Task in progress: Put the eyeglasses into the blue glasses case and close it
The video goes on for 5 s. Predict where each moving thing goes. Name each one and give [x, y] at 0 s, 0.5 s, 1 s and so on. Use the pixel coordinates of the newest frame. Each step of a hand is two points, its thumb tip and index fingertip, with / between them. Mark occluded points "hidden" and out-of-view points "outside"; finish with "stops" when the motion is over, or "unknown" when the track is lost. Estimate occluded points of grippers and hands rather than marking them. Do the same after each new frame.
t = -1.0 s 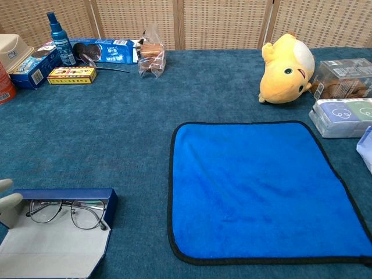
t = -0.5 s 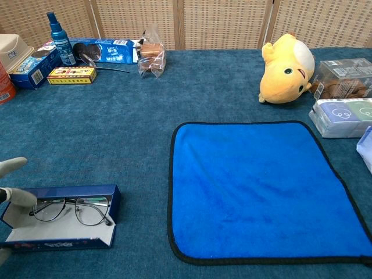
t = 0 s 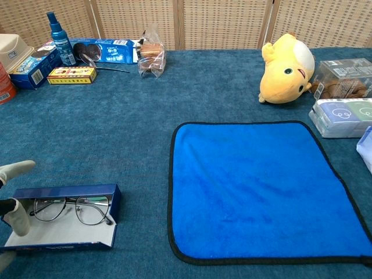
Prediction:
blue glasses case: [61, 218] [62, 220] [68, 205] [74, 188] [75, 187] [72, 188] stops
thin-framed eyeglasses: [71, 210] [74, 207] [80, 199] [85, 191] hidden hidden hidden hidden hidden hidden hidden
five-fingered robot hand: [13, 253]/[23, 233] [8, 262]/[8, 250] [14, 230]/[13, 221] [28, 193]/[29, 178] [38, 172]/[47, 128] [41, 164]/[52, 117] [46, 151]/[55, 98] [39, 169]/[56, 115] [40, 203]/[65, 147] [49, 210]/[74, 156] [62, 206]/[82, 159]

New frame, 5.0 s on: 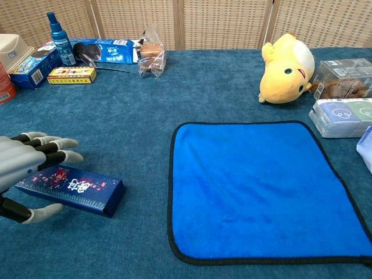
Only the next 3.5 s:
blue glasses case: [71, 189] [73, 184] [86, 150] [105, 137] [111, 137] stops
five-fingered robot hand: [62, 206]/[82, 159] [77, 194]/[76, 166] [91, 157]/[87, 133] [108, 139]/[116, 105] [89, 131]/[100, 88] outside outside outside

